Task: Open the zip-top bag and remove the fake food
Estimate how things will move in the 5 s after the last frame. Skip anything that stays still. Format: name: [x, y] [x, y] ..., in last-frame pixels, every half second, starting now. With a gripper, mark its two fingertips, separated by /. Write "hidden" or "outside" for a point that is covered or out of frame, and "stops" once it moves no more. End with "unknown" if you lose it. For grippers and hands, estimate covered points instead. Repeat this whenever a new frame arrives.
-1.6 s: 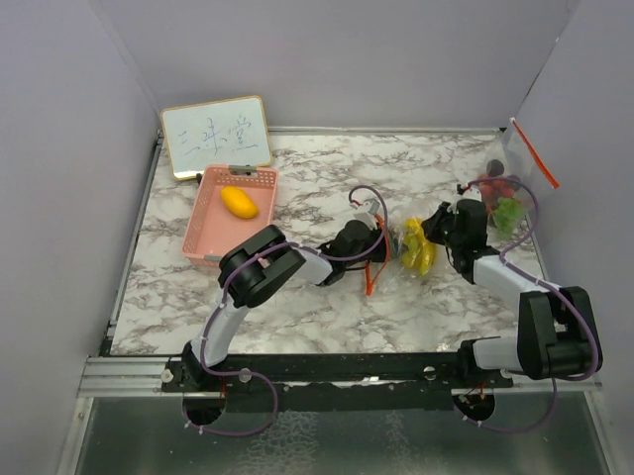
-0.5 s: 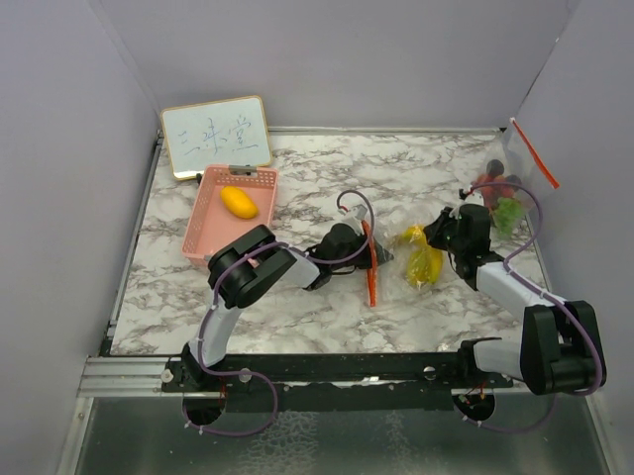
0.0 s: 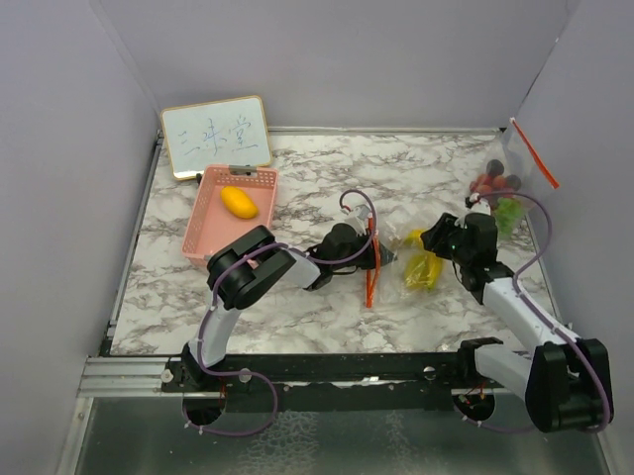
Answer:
yellow-green starfruit: [419, 272] [418, 275] [419, 276] [422, 277] [417, 280] [405, 284] [403, 286] [406, 287] [411, 289] [412, 289] [407, 296]
robot's left gripper: [395, 257]/[396, 257] [394, 258]/[395, 258] [395, 257]/[396, 257] [395, 258]/[396, 257] [393, 253]/[394, 252] [391, 248]/[392, 248] [387, 258]/[394, 258] [384, 282]/[394, 285] [388, 286]/[402, 291] [393, 284]/[406, 288] [395, 283]/[408, 287]
robot's right gripper: [423, 234]/[435, 238] [426, 252]/[428, 253] [422, 261]/[422, 262] [436, 248]/[437, 249] [435, 263]/[435, 264] [421, 274]/[422, 275] [414, 264]/[415, 264] [414, 259]/[414, 260] [417, 261]/[417, 262] [427, 259]/[430, 261] [414, 285]/[417, 287]

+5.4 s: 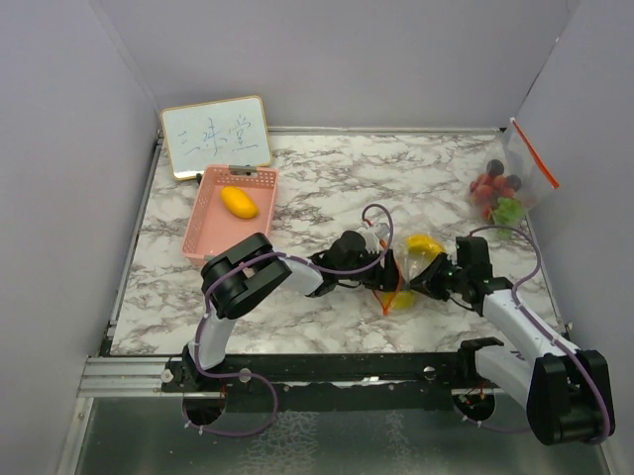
clear zip-top bag with orange zipper: [415, 264] [410, 267] [408, 268] [407, 269] [404, 269] stops
yellow banana: [429, 248] [427, 248] [426, 248] [423, 248] [420, 247] [414, 245] stops
yellow-green starfruit: [398, 299] [398, 298] [398, 298] [387, 296] [378, 295] [377, 296] [379, 298] [380, 300] stops
robot's left gripper: [398, 285]/[409, 288] [390, 284]/[394, 284] [378, 273]/[384, 273] [371, 263]/[378, 264] [363, 263]/[374, 265] [341, 275]/[354, 277] [353, 286]/[365, 288] [363, 291]/[373, 292] [373, 293]/[373, 293] stops
robot's right gripper: [409, 283]/[411, 285] [412, 271]/[414, 272] [413, 275]/[414, 276] [406, 297]/[407, 298] [399, 299]/[400, 299] [398, 282]/[398, 282] [398, 281]/[399, 282] [398, 283]/[399, 284] [399, 284]/[399, 285] [409, 264]/[420, 271] [403, 294]/[405, 296]

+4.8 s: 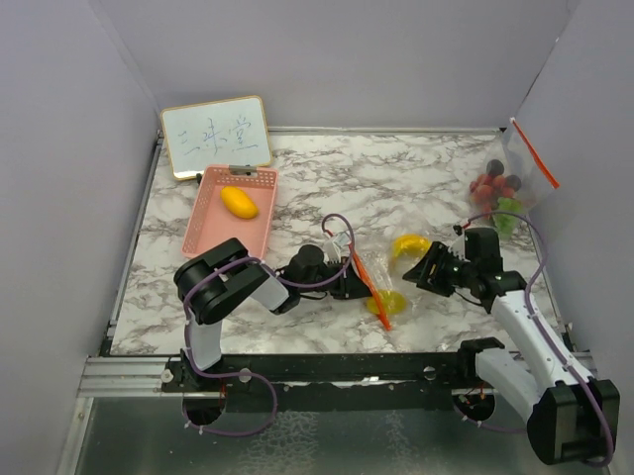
yellow banana: [413, 245] [414, 245] [409, 242] [407, 241] [409, 241] [411, 241] [412, 243] [412, 242] [413, 242] [415, 239] [418, 233]
yellow-green starfruit: [386, 303] [380, 303] [372, 307] [369, 309] [371, 308] [373, 308] [373, 307] [373, 299] [377, 290] [379, 278] [373, 268]
robot's left gripper: [373, 293]/[374, 293] [364, 291]/[374, 293] [355, 299]/[368, 302] [357, 305]/[369, 307] [360, 304]/[370, 306] [362, 303]/[372, 304] [362, 303]/[373, 304] [364, 301]/[374, 301] [370, 292]/[377, 291] [369, 291]/[376, 290] [360, 288]/[366, 290]
robot's right gripper: [405, 276]/[416, 283] [400, 302]/[401, 304] [394, 296]/[395, 297] [400, 266]/[404, 269] [402, 279]/[407, 282] [391, 304]/[402, 310] [385, 312]/[393, 320] [373, 310]/[378, 314] [372, 308]/[376, 311] [376, 302]/[382, 304] [383, 276]/[392, 278]

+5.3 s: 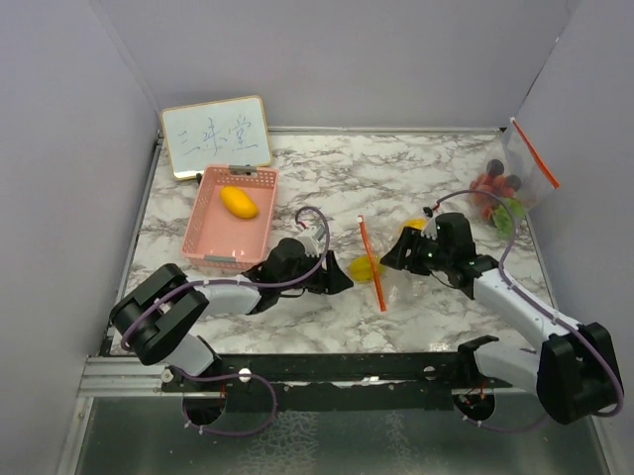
yellow-green starfruit: [366, 267] [361, 261] [356, 254] [355, 256] hidden hidden hidden hidden [248, 234] hidden hidden
robot's left gripper: [339, 280]/[353, 283] [341, 268]/[358, 272] [332, 254]/[352, 260] [337, 225]/[357, 243] [346, 253]/[359, 279] [348, 252]/[357, 269] [300, 219]/[318, 229] [229, 197]/[250, 191] [231, 208]/[262, 197] [273, 218]/[305, 215] [272, 240]/[303, 238]
robot's right gripper: [382, 261]/[397, 264] [374, 262]/[385, 266] [372, 263]/[381, 266] [375, 256]/[383, 258] [378, 257]/[387, 259] [379, 262]/[388, 264] [378, 256]/[387, 258] [378, 255]/[386, 256] [379, 257]/[390, 258] [363, 255]/[388, 252] [364, 250]/[385, 249]

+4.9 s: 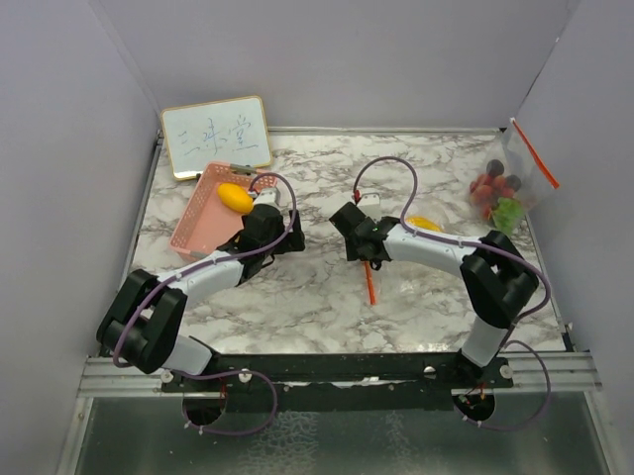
clear zip-top bag with orange zipper: [406, 254] [411, 252] [413, 251] [413, 251] [412, 251] [412, 251] [408, 249] [404, 247] [387, 242] [371, 232] [366, 242]
yellow banana: [422, 228] [426, 228] [427, 230] [424, 231] [422, 233] [422, 234] [420, 234] [404, 235] [382, 235] [368, 227] [367, 234]
robot's left gripper: [273, 238]/[304, 236] [275, 239]/[306, 238] [332, 250]/[354, 254] [375, 255]/[381, 255] [392, 254]/[399, 253] [385, 254]/[402, 254] [394, 253]/[404, 253] [387, 257]/[391, 258] [365, 256]/[369, 257] [334, 246]/[338, 247] [336, 250]/[340, 250]
robot's right gripper: [360, 251]/[382, 249] [384, 251]/[385, 251] [385, 245]/[386, 245] [385, 245]/[385, 245] [384, 247]/[385, 247] [391, 249]/[392, 249] [389, 251]/[390, 252] [393, 249]/[394, 249] [401, 245]/[402, 246] [400, 249]/[405, 250] [394, 237]/[422, 241]

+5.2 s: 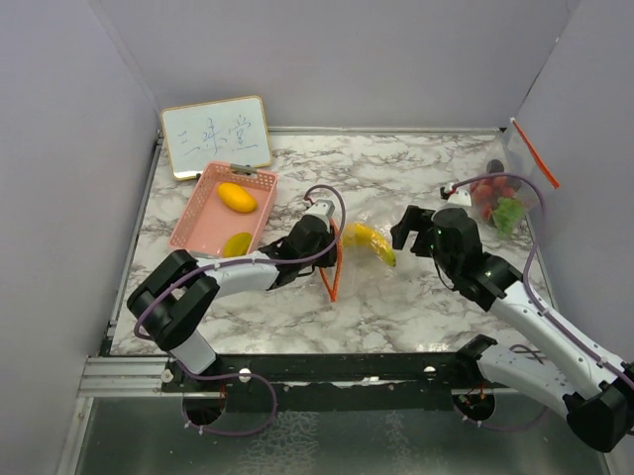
clear zip-top bag with orange zipper: [368, 251] [371, 250] [376, 248] [385, 238] [399, 228] [400, 231] [397, 232] [386, 204] [378, 179] [380, 176] [383, 178]
yellow banana: [369, 240] [368, 238] [367, 237] [355, 235] [311, 215] [231, 183] [219, 195] [228, 200] [230, 207] [225, 217] [228, 218]
robot's left gripper: [336, 252]/[339, 253] [339, 256]/[343, 256] [337, 248]/[340, 249] [330, 249]/[334, 250] [282, 237]/[286, 236] [208, 212]/[211, 209] [195, 228]/[205, 215] [205, 231]/[219, 211] [237, 213]/[257, 198] [290, 205]/[314, 197] [317, 216]/[341, 213]
robot's right gripper: [394, 228]/[426, 232] [399, 221]/[430, 227] [393, 228]/[409, 232] [412, 220]/[412, 221] [443, 217]/[443, 218] [442, 228]/[443, 229] [436, 226]/[437, 227] [426, 200]/[427, 201] [398, 148]/[416, 158] [473, 88]/[506, 102] [506, 143]/[539, 156]

